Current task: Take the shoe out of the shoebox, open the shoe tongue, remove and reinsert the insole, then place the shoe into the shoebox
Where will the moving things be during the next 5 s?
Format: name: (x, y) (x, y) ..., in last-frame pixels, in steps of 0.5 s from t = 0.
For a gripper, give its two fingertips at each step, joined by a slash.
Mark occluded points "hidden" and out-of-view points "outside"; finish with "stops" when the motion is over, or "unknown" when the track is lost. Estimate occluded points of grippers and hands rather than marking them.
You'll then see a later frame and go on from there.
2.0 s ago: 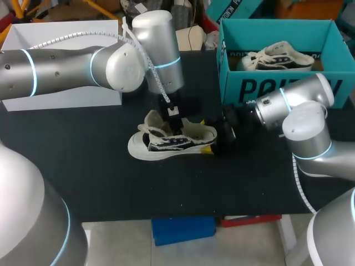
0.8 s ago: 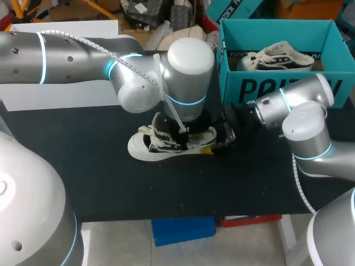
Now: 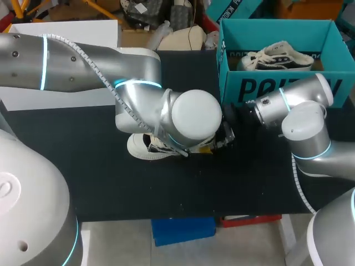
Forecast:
robot's left gripper: (173, 137)/(176, 146) (175, 144)/(176, 145) (175, 144)/(176, 144) (175, 137)/(175, 138) (179, 139)/(179, 139) (180, 136)/(181, 143) (180, 126)/(183, 151) (185, 128)/(188, 147) (196, 129)/(198, 142) (199, 133)/(200, 140) (204, 136)/(204, 138)

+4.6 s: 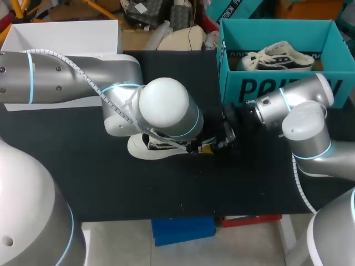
blue and white insole: (177, 138) (182, 135) (191, 127) (199, 113) (201, 102) (205, 92) (217, 80) (224, 70) (220, 70) stops
robot's left gripper: (200, 135)/(201, 139) (206, 135)/(206, 137) (211, 124)/(211, 126) (219, 96)/(218, 99) (210, 94)/(210, 96) (212, 74)/(212, 75) (222, 50)/(221, 51) (228, 37)/(227, 38) (221, 36)/(220, 37) stops
robot's right gripper: (199, 150)/(196, 132) (200, 150)/(196, 132) (200, 150)/(196, 132) (200, 150)/(196, 132) (200, 150)/(196, 132) (200, 150)/(196, 132) (200, 150)/(196, 132) (200, 150)/(196, 132) (200, 150)/(196, 132) (207, 148)/(203, 128) (212, 142)/(208, 122)

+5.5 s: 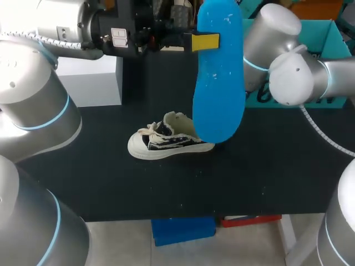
robot's right gripper: (209, 140)/(204, 119) (205, 143)/(200, 122) (201, 147)/(197, 126) (200, 149)/(196, 128) (200, 143)/(195, 122) (207, 140)/(200, 120) (207, 142)/(201, 122) (206, 147)/(201, 127) (206, 149)/(200, 130) (209, 143)/(203, 123) (201, 134)/(195, 113)

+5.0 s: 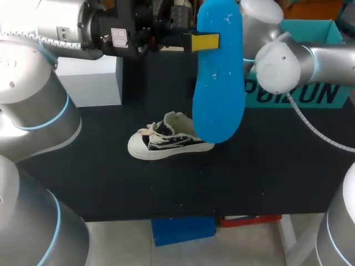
black and white canvas sneaker: (172, 139) (172, 139) (172, 139) (172, 139) (172, 140) (177, 129) (185, 111) (186, 110) (184, 117) (180, 123) (180, 128)
robot's right gripper: (201, 134)/(195, 113) (189, 132)/(182, 111) (181, 132)/(175, 119) (178, 129)/(177, 129) (178, 129)/(177, 129) (184, 119)/(184, 119) (193, 99)/(193, 98) (192, 101)/(193, 101) (191, 109)/(191, 109) (189, 117)/(189, 117) (189, 123)/(189, 123)

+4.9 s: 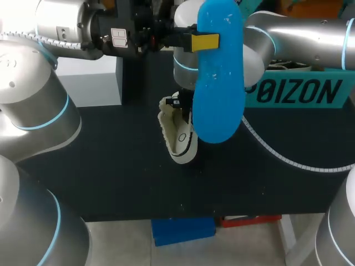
blue and white insole: (220, 71) (220, 71) (220, 71) (220, 71) (220, 71) (220, 71) (220, 71) (220, 72) (221, 73) (219, 88) (216, 100)
robot's left gripper: (220, 37)/(218, 39) (220, 37)/(218, 39) (220, 37)/(218, 39) (220, 37)/(218, 39) (220, 37)/(218, 39) (220, 37)/(218, 39) (220, 37)/(218, 39) (220, 37)/(218, 39) (221, 46)/(220, 49) (221, 77)/(220, 80) (217, 84)/(216, 88)
robot's right gripper: (188, 122)/(189, 122) (193, 128)/(199, 128) (183, 107)/(208, 112) (188, 94)/(211, 101) (192, 86)/(212, 97) (197, 76)/(211, 93) (199, 78)/(205, 98) (200, 82)/(200, 103) stops

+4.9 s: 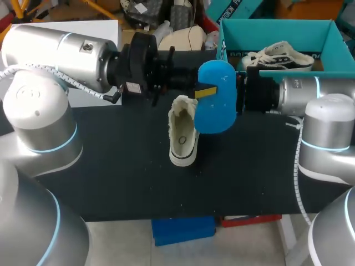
blue and white insole: (216, 97) (216, 111) (204, 132) (196, 142) (186, 150) (170, 144) (170, 141) (167, 136) (167, 119) (170, 108) (171, 105)
robot's left gripper: (217, 84)/(217, 88) (218, 106)/(217, 110) (208, 138)/(207, 142) (210, 148)/(209, 151) (191, 165)/(191, 168) (171, 163)/(171, 165) (171, 162)/(171, 164) (167, 161)/(167, 162) (169, 139)/(169, 141) (173, 126)/(173, 127) (173, 126)/(173, 127)

